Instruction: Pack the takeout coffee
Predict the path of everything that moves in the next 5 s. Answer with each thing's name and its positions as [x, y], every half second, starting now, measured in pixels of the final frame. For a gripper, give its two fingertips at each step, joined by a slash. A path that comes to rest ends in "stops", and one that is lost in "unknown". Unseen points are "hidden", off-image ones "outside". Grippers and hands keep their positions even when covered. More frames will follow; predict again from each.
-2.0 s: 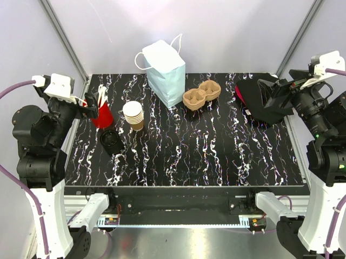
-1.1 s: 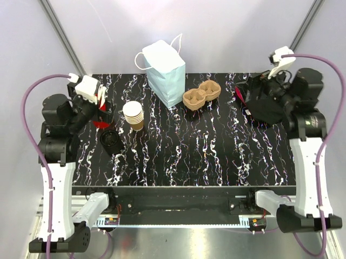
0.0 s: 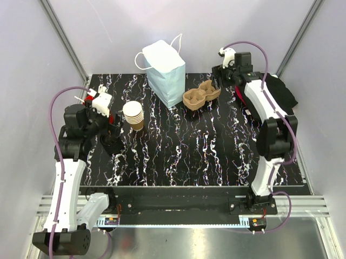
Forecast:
brown pulp cup carrier: [202, 93] [202, 93] [202, 93] [203, 92] [212, 86] [220, 83] stops
stack of brown pulp cup carriers: [202, 96] [202, 96] [202, 96] [203, 94] [212, 88] [220, 85] stops
robot's right gripper: [212, 84]/[224, 80] [197, 89]/[209, 83] [197, 96]/[208, 90] [200, 95]/[208, 91] [209, 89]/[217, 85] [219, 86]/[227, 83] [218, 86]/[225, 84] [217, 84]/[225, 81] stops

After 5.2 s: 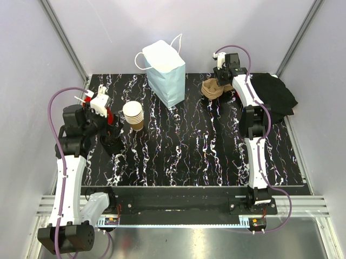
brown pulp cup carrier: [220, 84] [220, 83] [221, 80] [223, 74] [222, 77] stops
robot's right gripper: [218, 84]/[222, 82] [218, 83]/[222, 82] [219, 80]/[223, 78] [221, 72]/[225, 70] [217, 76]/[221, 74] [217, 75]/[225, 70] [220, 77]/[228, 73] [218, 77]/[225, 73] stops

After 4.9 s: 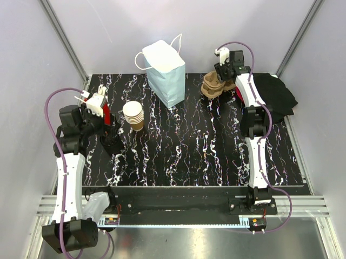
brown pulp cup carrier: [222, 77] [221, 79] [221, 79] [221, 79] [221, 78] [220, 76] [223, 79] [229, 96] [235, 126] [237, 138] [238, 143]
robot's left gripper: [102, 118]/[120, 124] [102, 118]/[120, 124] [103, 118]/[120, 124] [103, 118]/[120, 124] [103, 118]/[120, 124] [103, 118]/[120, 124] [103, 118]/[121, 124] [102, 116]/[120, 122] [123, 92]/[140, 104] [149, 75]/[165, 87] [156, 68]/[171, 80]
robot's right gripper: [219, 78]/[225, 75] [219, 80]/[225, 77] [220, 81]/[226, 79] [220, 81]/[227, 78] [220, 79]/[226, 76] [219, 78]/[225, 75] [221, 79]/[228, 76] [229, 100]/[236, 97] [235, 129]/[241, 124] [234, 140]/[241, 135] [233, 146]/[241, 139]

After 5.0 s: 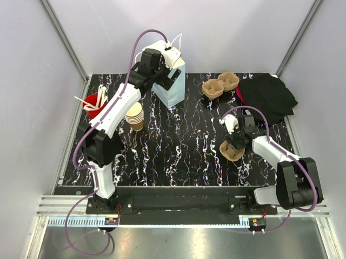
light blue paper bag: [165, 74] [165, 74] [165, 73] [166, 73] [173, 91] [182, 112] [176, 118] [168, 115] stops
robot's left gripper: [156, 68]/[171, 80] [159, 66]/[173, 78] [167, 72]/[171, 76] [171, 76]/[171, 76] [172, 88]/[172, 88] [176, 118]/[176, 118] [166, 119]/[166, 121] [162, 103]/[164, 126] [131, 76]/[146, 95] [110, 77]/[129, 90] [124, 85]/[138, 95]
robot's right gripper: [233, 146]/[241, 139] [233, 146]/[243, 138] [234, 139]/[246, 130] [235, 136]/[247, 126] [238, 129]/[251, 120] [240, 121]/[255, 114] [239, 116]/[255, 110] [235, 111]/[254, 103] [216, 77]/[232, 68] [199, 91]/[208, 77] [193, 95]/[198, 85]

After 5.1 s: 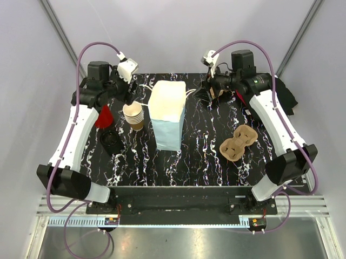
light blue paper bag: [168, 115] [168, 115] [166, 114] [174, 112] [178, 111] [181, 110] stops
brown pulp cup carrier: [238, 143] [238, 143] [238, 143] [238, 143] [238, 143] [238, 143] [238, 143] [238, 143] [238, 143] [239, 140] [242, 112]
robot's left gripper: [126, 86]/[137, 95] [133, 88]/[135, 90] [138, 85]/[138, 85] [156, 77]/[156, 77] [157, 73]/[157, 73] [159, 68]/[162, 71] [149, 68]/[164, 82] [134, 78]/[151, 91] [129, 82]/[146, 93] stops
robot's right gripper: [193, 95]/[198, 86] [192, 94]/[195, 89] [190, 92]/[190, 92] [197, 93]/[200, 88] [215, 104]/[228, 89] [228, 132]/[240, 121] [235, 144]/[245, 134] [236, 146]/[244, 137] [235, 147]/[243, 140] [236, 145]/[241, 141] [239, 139]/[244, 134]

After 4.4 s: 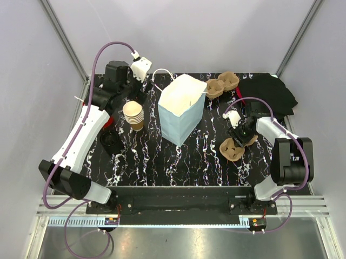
brown pulp cup carrier: [238, 143] [241, 115] [244, 87] [238, 71] [216, 76] [193, 81] [185, 88] [183, 94] [182, 97] [181, 101] [179, 103]
robot's left gripper: [129, 81]/[146, 93] [128, 81]/[146, 93] [126, 80]/[144, 92] [123, 79]/[142, 91] [122, 77]/[141, 89] [121, 74]/[140, 86] [121, 70]/[140, 81] [122, 72]/[142, 83] stops
robot's right gripper: [236, 145]/[241, 141] [239, 141]/[243, 136] [250, 93]/[257, 88] [226, 65]/[233, 58] [197, 67]/[203, 60] [187, 82]/[192, 75] [184, 92]/[188, 85] [183, 99]/[187, 91] [181, 103]/[185, 96] [180, 108]/[184, 101] [177, 112]/[181, 105]

